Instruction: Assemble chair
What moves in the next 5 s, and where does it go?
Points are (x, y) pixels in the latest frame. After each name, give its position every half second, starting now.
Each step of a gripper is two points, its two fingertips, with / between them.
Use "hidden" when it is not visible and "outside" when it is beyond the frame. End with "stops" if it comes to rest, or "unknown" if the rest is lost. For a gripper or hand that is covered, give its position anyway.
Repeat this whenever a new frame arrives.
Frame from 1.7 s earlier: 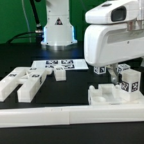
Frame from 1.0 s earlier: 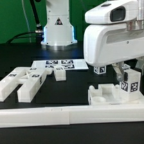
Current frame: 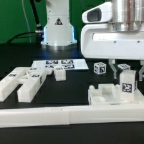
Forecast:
gripper: (123, 79)/(136, 80) (124, 78)/(136, 80) (122, 77)/(139, 81) (117, 77)/outside (117, 80)/outside (118, 81)/outside (118, 83)/(142, 77) (124, 81)/(137, 79) (123, 80)/(138, 80) (124, 79)/(137, 81) (126, 78)/(137, 81)

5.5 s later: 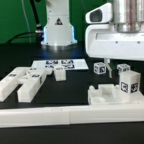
white chair leg: (129, 87) (129, 87) (129, 87) (130, 87) (129, 87) (125, 88) (115, 88) (112, 88) stops
white chair seat: (112, 97) (112, 97) (112, 97) (112, 97) (112, 97) (109, 97) (102, 96) (101, 96) stops
gripper: (118, 78)/outside (117, 80)/outside (116, 82)/outside (120, 83)/(140, 78) (124, 82)/(136, 79) (119, 81)/(133, 81) (108, 80)/(121, 83) (103, 76)/(132, 80) (96, 64)/(127, 66) (91, 63)/(123, 64) (73, 61)/(102, 61)

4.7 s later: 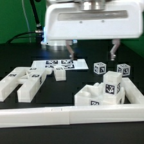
gripper: (78, 60)/(108, 60) (73, 61)/(102, 61) (57, 62)/(82, 61) (51, 64)/(76, 64) (44, 65)/(67, 64) (48, 64)/(70, 62) (45, 63)/(66, 61) (44, 64)/(65, 62) (44, 65)/(65, 63) (43, 65)/(65, 64) (46, 69)/(67, 67)

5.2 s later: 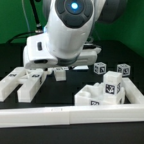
white chair leg: (60, 73) (60, 73) (60, 73) (58, 73) (57, 67) (58, 60) (60, 59) (61, 59) (65, 57) (65, 56) (68, 54)
gripper: (47, 70)/(68, 68) (50, 73)/(70, 71) (52, 74)/(65, 73) (53, 74)/(63, 73) (51, 56)/(61, 56) (51, 62)/(61, 61) (56, 50)/(66, 50) (55, 53)/(66, 53) (59, 47)/(71, 47) (59, 46)/(71, 46) (61, 45)/(73, 44)

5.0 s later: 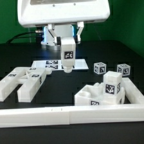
white chair leg: (112, 88) (112, 88) (112, 88) (112, 88) (112, 88) (112, 88) (112, 88) (112, 88) (112, 88) (114, 88) (115, 88)
white chair leg: (68, 54) (71, 58) (73, 63) (76, 67) (78, 71) (84, 75) (88, 76) (88, 71) (83, 75) (85, 78) (86, 80)
gripper: (61, 45)/(73, 44) (63, 48)/(76, 46) (66, 53)/(79, 52) (64, 54)/(77, 54) (71, 60)/(84, 60) (73, 65)/(86, 65) (81, 66)/(94, 65) (80, 60)/(93, 59) (75, 65)/(88, 64) (76, 68)/(89, 67) (79, 70)/(92, 69)

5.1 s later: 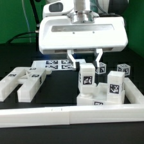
white chair leg: (87, 80) (88, 81) (86, 83) stops
gripper: (79, 70)/(92, 70) (81, 71)/(94, 70) (73, 73)/(102, 71) (69, 68)/(98, 67) (69, 65)/(98, 62) (73, 70)/(101, 63) (69, 69)/(97, 63) (69, 72)/(98, 67) (68, 74)/(97, 69) (67, 78)/(97, 73) (67, 81)/(97, 75)

